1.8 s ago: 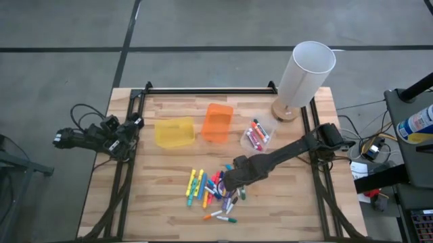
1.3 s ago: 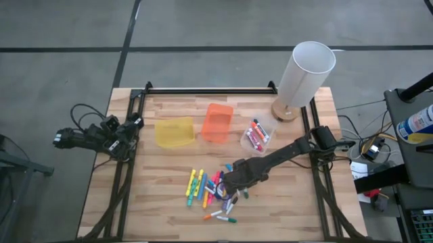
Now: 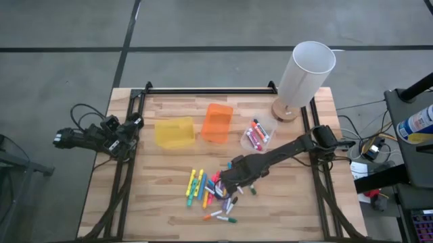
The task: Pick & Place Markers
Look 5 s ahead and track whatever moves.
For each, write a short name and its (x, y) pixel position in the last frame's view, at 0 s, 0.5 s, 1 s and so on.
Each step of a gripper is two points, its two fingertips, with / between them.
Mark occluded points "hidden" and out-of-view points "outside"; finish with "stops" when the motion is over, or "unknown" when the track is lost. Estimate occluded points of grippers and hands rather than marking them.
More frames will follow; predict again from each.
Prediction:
white marker with green cap: (251, 186) (254, 185) (249, 187) (249, 187) (249, 182) (251, 157) (253, 141) (255, 142) (257, 142) (257, 142) hidden
robot's right gripper: (244, 181)/(244, 181) (247, 179)/(254, 176) (244, 182)/(249, 179) (246, 183)/(249, 182) (244, 179)/(246, 179) (250, 147)/(251, 147) (256, 136)/(257, 136) (260, 138)/(262, 137) (256, 137)/(263, 135) (241, 142)/(247, 139) (222, 156)/(227, 152)

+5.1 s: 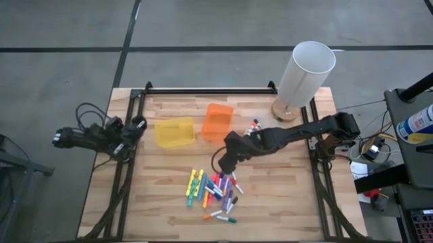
white marker with navy cap: (213, 193) (213, 193) (213, 193) (213, 193) (213, 193) (213, 196) (216, 200) (218, 202) stops
robot's left gripper: (150, 133)/(150, 133) (173, 138)/(173, 138) (181, 141)/(181, 141) (183, 139)/(183, 139) (184, 141)/(184, 141) (185, 142)/(185, 142) (185, 142)/(185, 142) (185, 142)/(185, 142) (186, 138)/(186, 138) (183, 132)/(183, 132) (183, 141)/(183, 141)
robot's right gripper: (223, 160)/(227, 155) (230, 175)/(233, 169) (235, 172)/(237, 167) (226, 176)/(226, 171) (222, 184)/(222, 180) (215, 192)/(215, 188) (216, 191)/(217, 188) (217, 189)/(217, 188) (214, 185)/(214, 184) (215, 154)/(215, 153) (215, 121)/(216, 120)

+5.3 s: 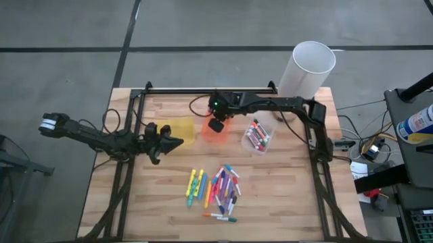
robot's right gripper: (215, 116)/(215, 115) (216, 121)/(217, 119) (216, 120)/(219, 118) (216, 124)/(218, 119) (213, 147)/(213, 142) (217, 168)/(215, 163) (218, 175)/(215, 169) (220, 176)/(217, 170) (221, 175)/(219, 171) (217, 168)/(216, 167) (215, 146)/(215, 145)

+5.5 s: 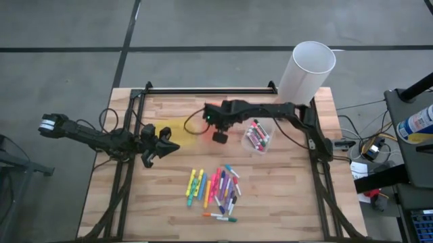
robot's right gripper: (220, 125)/(220, 124) (223, 116)/(223, 115) (223, 119)/(224, 117) (224, 121)/(225, 118) (224, 134)/(225, 131) (226, 156)/(228, 153) (232, 167)/(236, 162) (229, 174)/(232, 169) (232, 174)/(236, 170) (233, 171)/(233, 171) (222, 155)/(223, 154)

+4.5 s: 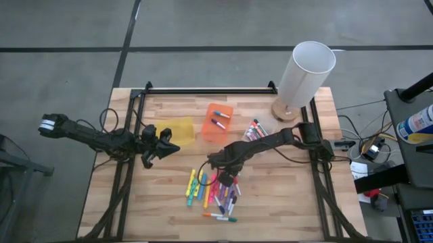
white marker with blue cap: (233, 170) hidden (221, 120) (221, 121) (221, 121) (221, 122) hidden (221, 122) stops
robot's right gripper: (233, 171)/(233, 171) (222, 155)/(223, 154) (221, 123)/(221, 122) (222, 116)/(223, 116) (223, 121)/(224, 121) (220, 123)/(223, 119) (218, 133)/(221, 130) (226, 165)/(228, 162) (239, 179)/(243, 175) (236, 187)/(240, 183) (235, 189)/(239, 185)

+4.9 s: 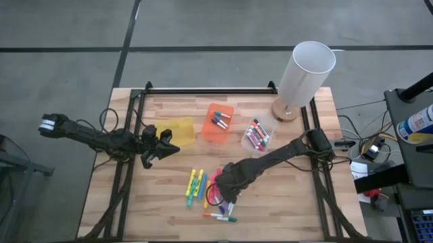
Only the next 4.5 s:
white marker with red cap: hidden hidden hidden (232, 181) hidden hidden (218, 130) (217, 130) (217, 130) hidden
robot's right gripper: (236, 189)/(240, 185) (236, 189)/(240, 186) (238, 188)/(239, 187) (236, 176)/(236, 175) (222, 143)/(223, 143) (219, 127)/(220, 127) (220, 130)/(220, 130) (218, 129)/(220, 127) (215, 129)/(219, 124) (219, 149)/(222, 143)

